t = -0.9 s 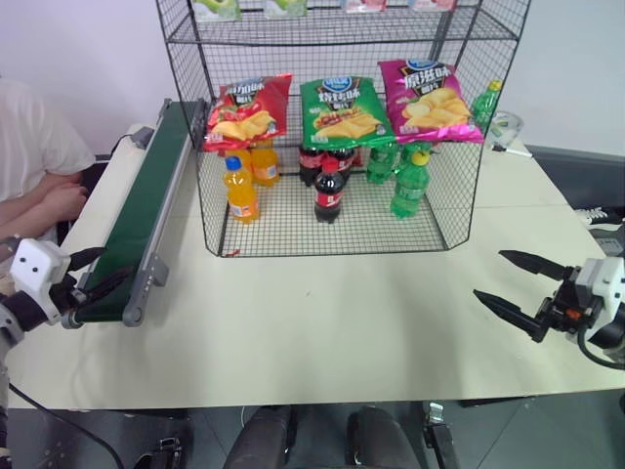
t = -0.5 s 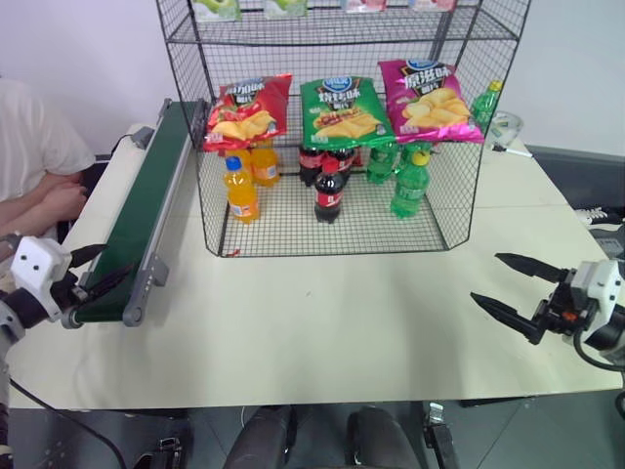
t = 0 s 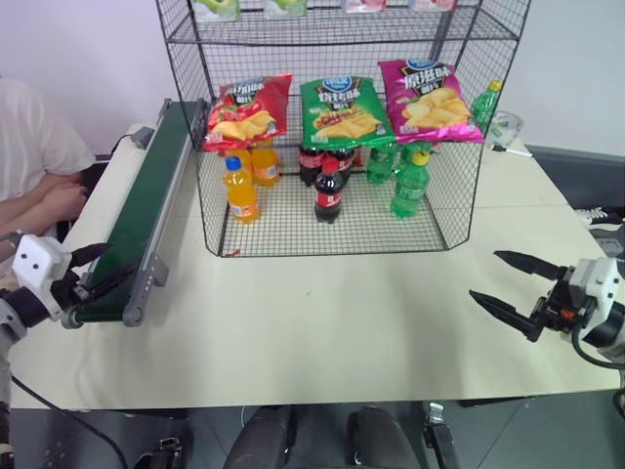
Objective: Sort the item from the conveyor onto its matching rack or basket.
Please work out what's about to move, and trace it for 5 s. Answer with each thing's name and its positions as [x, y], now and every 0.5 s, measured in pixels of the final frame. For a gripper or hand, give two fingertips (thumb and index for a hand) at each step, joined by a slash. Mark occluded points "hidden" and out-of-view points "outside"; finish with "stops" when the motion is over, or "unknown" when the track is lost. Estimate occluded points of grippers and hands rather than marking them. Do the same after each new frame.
red chip bag: [248, 112] [248, 112] [248, 112] [145, 83] [151, 80] [171, 107] [160, 132] [150, 156] [138, 185] [122, 220] [105, 262]
left gripper: [112, 244]/[139, 264] [118, 243]/[144, 261] [118, 245]/[146, 262] [122, 251]/[148, 268] [114, 247]/[141, 266] [82, 246]/[115, 267] [67, 277]/[97, 302] [53, 312]/[78, 334] [61, 313]/[85, 333] [73, 310]/[97, 327] [73, 307]/[96, 324]
right gripper: [493, 252]/[469, 290] [485, 244]/[461, 283] [483, 242]/[459, 280] [475, 243]/[451, 281] [458, 237]/[436, 276] [423, 239]/[403, 281] [381, 254]/[368, 300] [369, 255]/[358, 302] stops
human hand: [87, 189]/[84, 200] [79, 175]/[79, 191] [214, 112]/[240, 153] [98, 66]/[119, 83] [134, 81]/[148, 94] [167, 115]/[180, 121] [84, 144]/[87, 157] [52, 174]/[53, 187] [59, 193]/[63, 204] [69, 203]/[71, 213] [71, 204]/[73, 214]

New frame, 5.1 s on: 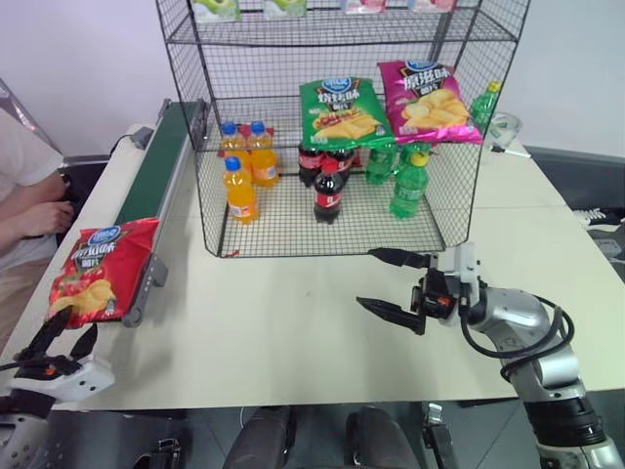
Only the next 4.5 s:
red chip bag: [102, 271] [101, 287] [123, 264] [180, 188] [237, 111] [244, 109] [234, 112] [237, 109] stops
left gripper: [72, 306]/[96, 323] [88, 309]/[100, 321] [116, 275]/[122, 287] [171, 189]/[176, 203] [225, 104]/[229, 119] [236, 103]/[242, 117] [234, 107]/[242, 118] [235, 106]/[244, 118] [225, 106]/[255, 133] [216, 119]/[257, 149]
right gripper: [368, 251]/[355, 298] [368, 252]/[356, 298] [374, 244]/[359, 288] [387, 224]/[366, 263] [400, 204]/[373, 237] [397, 203]/[371, 238] [397, 202]/[371, 236] [396, 203]/[368, 238] stops

